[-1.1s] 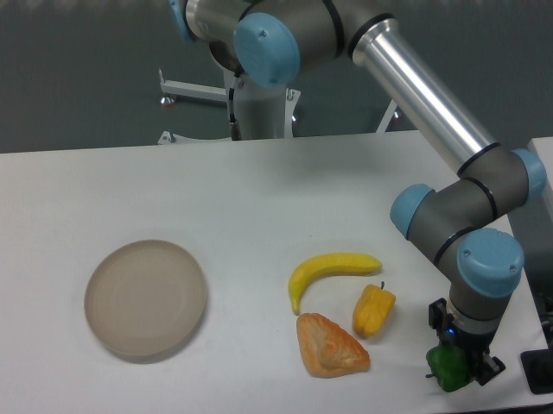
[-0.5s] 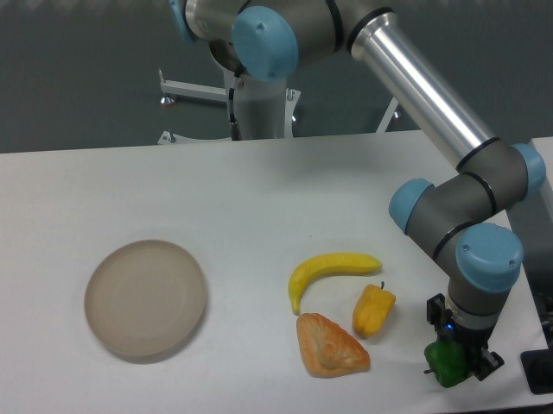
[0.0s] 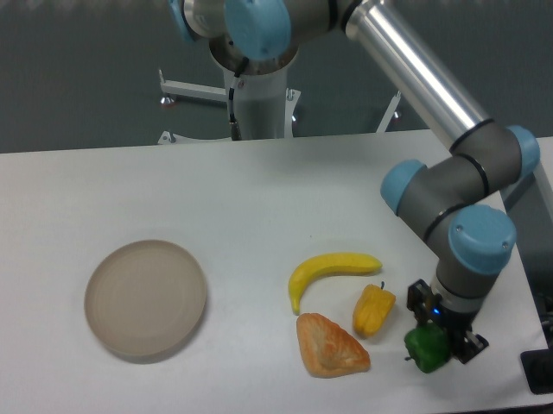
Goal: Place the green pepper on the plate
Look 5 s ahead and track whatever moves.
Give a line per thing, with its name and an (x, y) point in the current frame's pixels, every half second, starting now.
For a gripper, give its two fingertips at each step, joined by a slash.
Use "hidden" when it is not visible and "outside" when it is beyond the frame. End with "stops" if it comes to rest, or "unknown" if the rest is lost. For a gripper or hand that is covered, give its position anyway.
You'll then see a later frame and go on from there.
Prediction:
green pepper: (429, 347) (347, 313) (245, 300) (200, 297) (160, 295) (157, 296) (153, 290) stops
gripper: (446, 355)/(430, 339) (361, 315)/(344, 301) (258, 303)/(241, 292) (188, 293)/(171, 284) (173, 294)/(156, 286) (170, 297)/(154, 288) (166, 287)/(151, 278) (163, 287)/(148, 278) (161, 288)/(145, 279) (170, 292)/(137, 272) (169, 290)/(131, 267)

